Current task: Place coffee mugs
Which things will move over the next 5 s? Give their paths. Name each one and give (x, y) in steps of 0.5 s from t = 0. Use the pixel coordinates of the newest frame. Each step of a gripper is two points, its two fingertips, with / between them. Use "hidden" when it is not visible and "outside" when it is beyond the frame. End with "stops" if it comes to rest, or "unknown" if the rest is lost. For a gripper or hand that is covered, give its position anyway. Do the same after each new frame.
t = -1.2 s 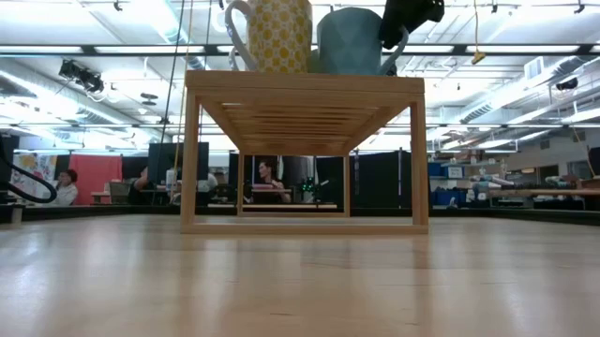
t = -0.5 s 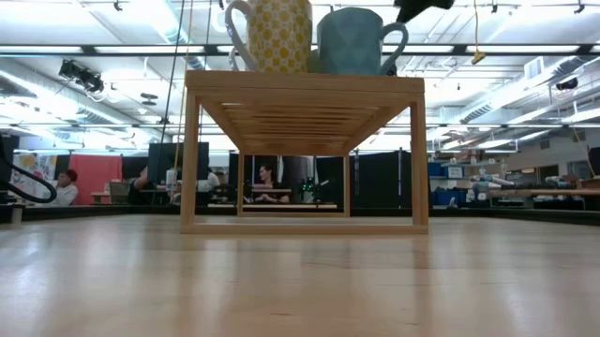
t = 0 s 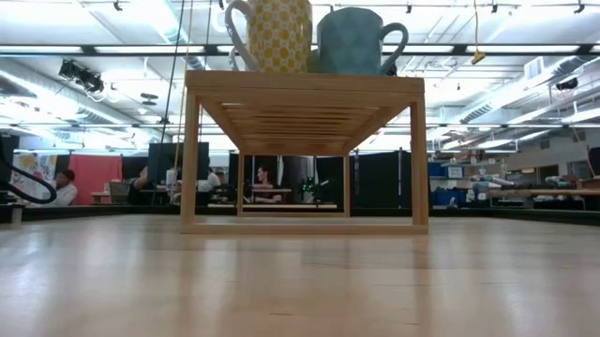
robot's left gripper: outside (184, 39)/(174, 23) (169, 62)/(156, 47) (158, 82)/(144, 67) (157, 81)/(144, 67) (157, 82)/(144, 68) (157, 82)/(144, 68) (158, 83)/(146, 71) (159, 81)/(147, 68) stops
robot's right gripper: outside outside outside/(497, 13) (524, 8)/(511, 27) (510, 17)/(496, 35) (487, 46)/(475, 60) (463, 83)/(457, 92) (459, 92)/(454, 97) stops

